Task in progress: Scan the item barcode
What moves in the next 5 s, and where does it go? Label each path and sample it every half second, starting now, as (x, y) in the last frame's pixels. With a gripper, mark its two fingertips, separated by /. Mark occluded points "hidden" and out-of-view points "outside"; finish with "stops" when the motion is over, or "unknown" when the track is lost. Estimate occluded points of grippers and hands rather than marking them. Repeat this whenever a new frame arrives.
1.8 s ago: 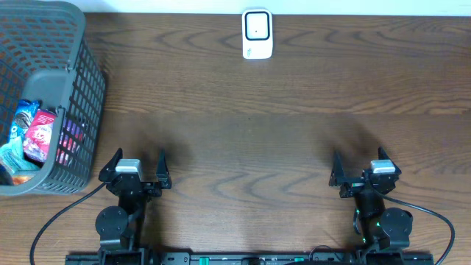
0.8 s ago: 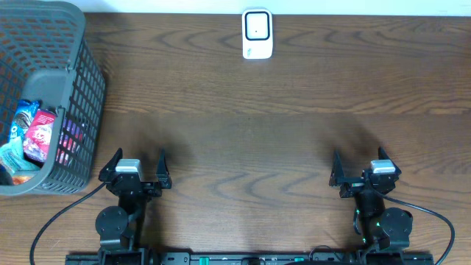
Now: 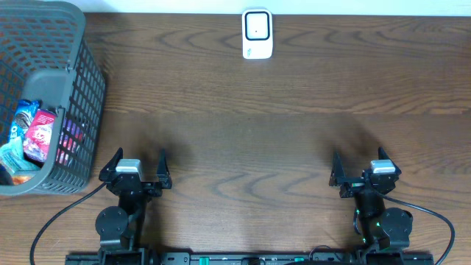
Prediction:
left gripper: (120, 149)/(163, 149) (106, 141)/(155, 150) (53, 58)/(115, 61) outside outside (21, 99)/(48, 95) (32, 118)/(59, 114) (34, 125)/(59, 122) (35, 129)/(58, 127) (35, 132)/(55, 130) (35, 134)/(52, 132)

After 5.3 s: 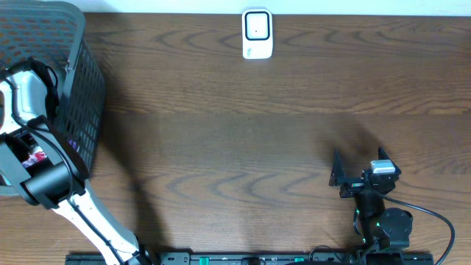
pink and purple packet: (47, 141) (30, 113) (39, 67) (178, 42) (249, 85) (273, 99) (277, 102) stops
left gripper: (35, 135)/(50, 134) (20, 107)/(32, 105) (30, 65)/(42, 61) (167, 49)/(184, 49) (238, 78)/(257, 80) (231, 69)/(264, 72) (64, 52)/(100, 49) (13, 90)/(44, 88) (8, 130)/(35, 129) (11, 153)/(34, 151) (9, 154)/(24, 154)

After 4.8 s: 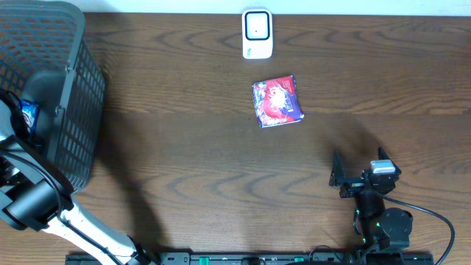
pink and purple packet: (277, 102) (277, 102) (277, 102) (277, 102) (277, 102) (278, 102) (279, 102) (287, 102) stops
small orange tissue pack: hidden hidden hidden (57, 79) (173, 83) (230, 89) (249, 97) (259, 97) hidden hidden (234, 105)
left gripper: (10, 168)/(27, 168) (7, 134)/(21, 134) (4, 100)/(16, 101) (49, 80)/(61, 81) (166, 81)/(180, 83) (224, 86)/(239, 88) (243, 93)/(256, 96) (253, 93)/(266, 96) (228, 97)/(241, 99) (226, 100)/(242, 104) (228, 98)/(251, 103)

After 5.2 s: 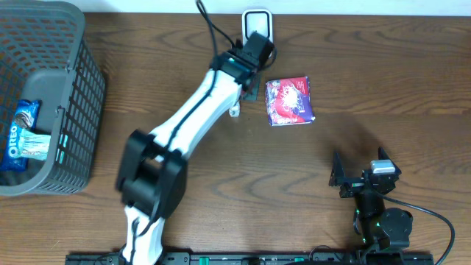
small orange tissue pack: (234, 105) (234, 105) (239, 104) (246, 103) stops
teal packet: (41, 146) (41, 146) (41, 146) (41, 146) (41, 146) (41, 146) (41, 146) (41, 146) (41, 146) hidden (208, 90)
left gripper: (227, 94)/(252, 99) (221, 94)/(241, 96) (193, 79)/(215, 79) (157, 58)/(184, 57) (82, 66)/(110, 64) (14, 98)/(41, 95) (27, 124)/(51, 121) (31, 140)/(50, 138) (30, 133)/(42, 131) (19, 85)/(29, 84) (146, 86)/(158, 87)

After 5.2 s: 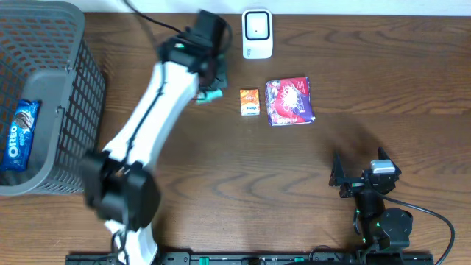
teal packet: (208, 90) (225, 116) (228, 121) stops
blue Oreo pack: (21, 135) (21, 135) (21, 135) (21, 135) (22, 134) (23, 134) (25, 134) (25, 115) (24, 71) (69, 30) (144, 47)
left gripper: (205, 86)/(218, 88) (219, 102)/(234, 103) (112, 47)/(143, 46) (18, 83)/(44, 80) (7, 105)/(30, 100) (14, 116)/(35, 110) (21, 127)/(41, 119) (21, 111)/(37, 104) (18, 75)/(34, 67) (59, 41)/(74, 30) (134, 52)/(150, 45)

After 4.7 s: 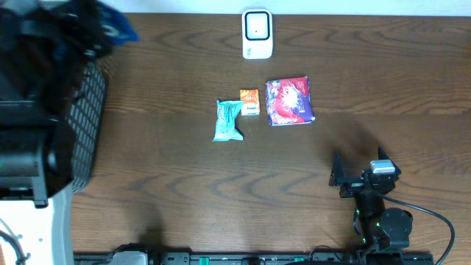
blue Oreo pack: (99, 15) (174, 68) (199, 107) (203, 109) stops
left gripper: (87, 28)/(102, 16) (165, 68)/(183, 65) (191, 96)/(207, 93) (185, 88)/(211, 86) (163, 106)/(192, 99) (145, 116)/(174, 104) stops
right gripper: (336, 152)/(380, 147) (336, 152)/(380, 147) (336, 152)/(380, 147) (336, 152)/(380, 147) (336, 152)/(380, 147) (336, 152)/(380, 147) (325, 159)/(360, 143) (322, 150)/(357, 133) (314, 110)/(317, 98) (304, 104)/(299, 96) (301, 106)/(297, 101)

